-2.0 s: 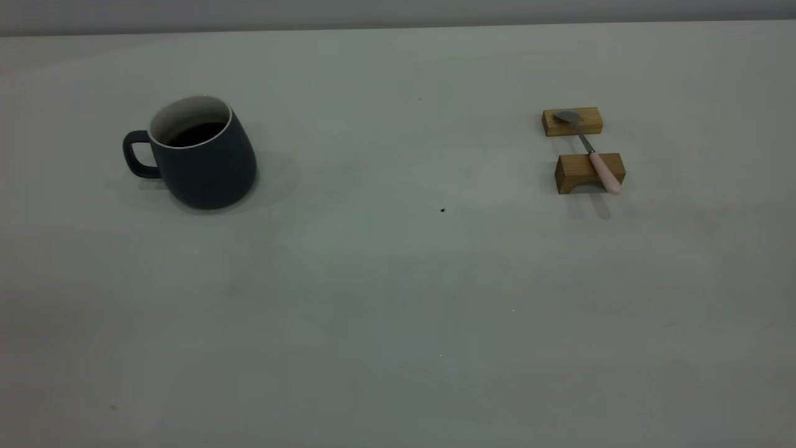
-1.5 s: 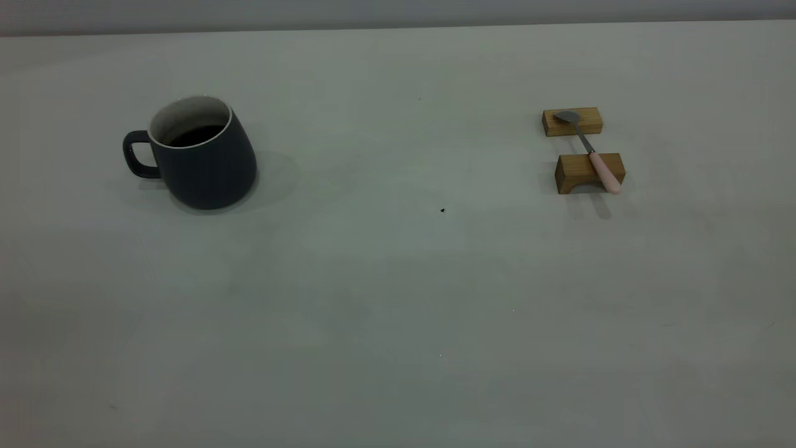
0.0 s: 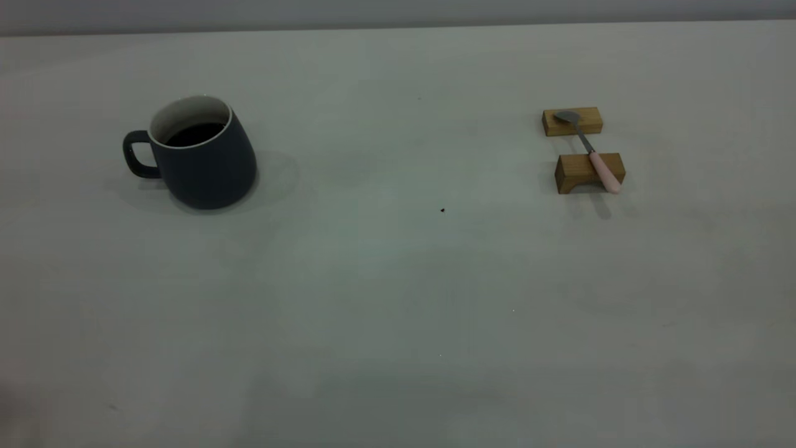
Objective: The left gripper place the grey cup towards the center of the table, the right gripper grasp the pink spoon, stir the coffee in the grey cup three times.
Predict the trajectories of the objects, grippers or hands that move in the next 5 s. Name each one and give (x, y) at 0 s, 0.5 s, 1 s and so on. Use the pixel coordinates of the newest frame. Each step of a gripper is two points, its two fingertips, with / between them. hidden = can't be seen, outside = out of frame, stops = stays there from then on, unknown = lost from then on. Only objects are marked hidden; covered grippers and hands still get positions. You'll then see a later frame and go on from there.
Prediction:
dark grey cup of coffee: (197, 153) (197, 153) (197, 153) (197, 153) (199, 152) (215, 150) (279, 151) (335, 155) (342, 155) stops
robot's left gripper: outside outside (70, 30)/(83, 71) (135, 86)/(124, 129) (145, 114)/(135, 151) (152, 124)/(149, 139) (234, 119)/(231, 135) (296, 125)/(293, 143) (297, 105)/(293, 157) outside outside

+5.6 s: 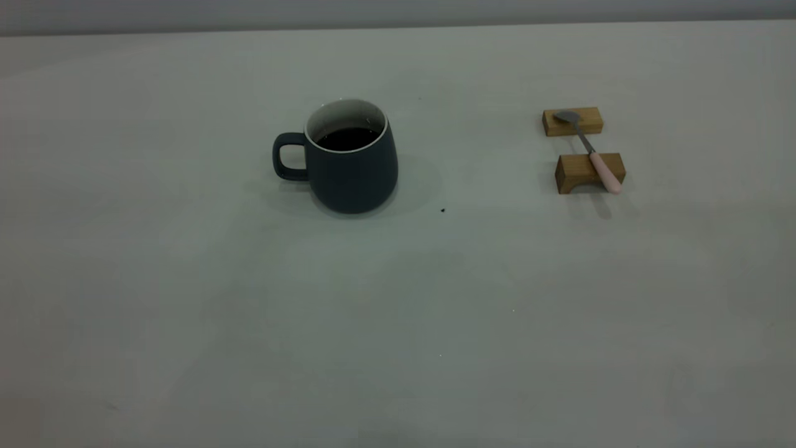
robot's right gripper: outside outside outside outside outside outside (726, 103)/outside (626, 176)/(684, 162) (601, 186)/(652, 172) (600, 202)/(648, 188) (618, 187)/(629, 184)

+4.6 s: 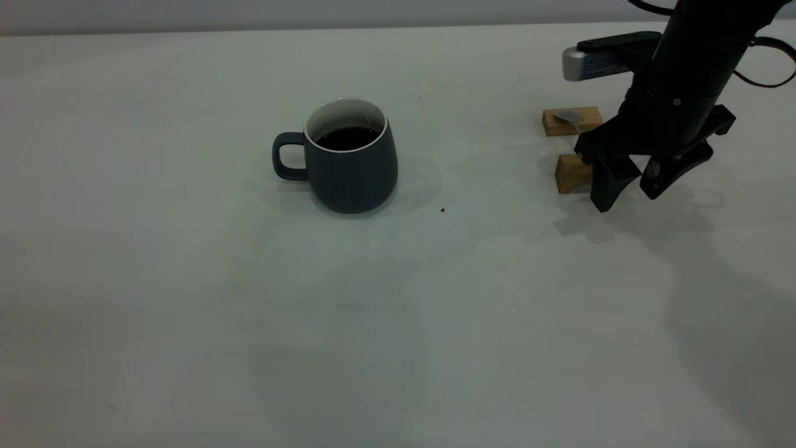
pink-handled spoon: (590, 151) (586, 129) (529, 4) hidden hidden (351, 107) (357, 121) (327, 125) (326, 119) stops
robot's right gripper: (601, 202)/(647, 189) (619, 178)/(630, 175) (522, 28)/(536, 37) outside (303, 6)/(304, 22) (298, 63)/(298, 76) (320, 77)/(320, 89) (298, 62)/(299, 75) (292, 74)/(292, 87) (310, 96)/(311, 108) (313, 99)/(317, 112)

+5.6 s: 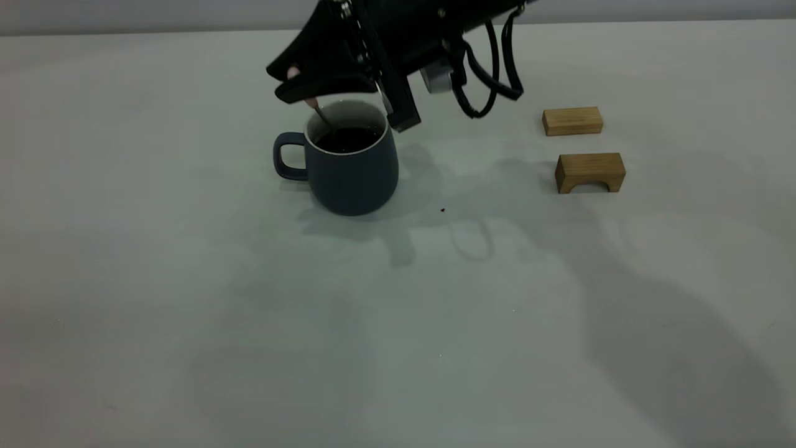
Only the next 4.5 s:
pink-handled spoon: (320, 112) (321, 116) (323, 121) (340, 146) (356, 167) stops
robot's right gripper: (280, 74)/(286, 89) (280, 69)/(286, 84) (282, 74)/(288, 89) (287, 99)/(302, 132) outside/(332, 40) outside outside outside outside outside

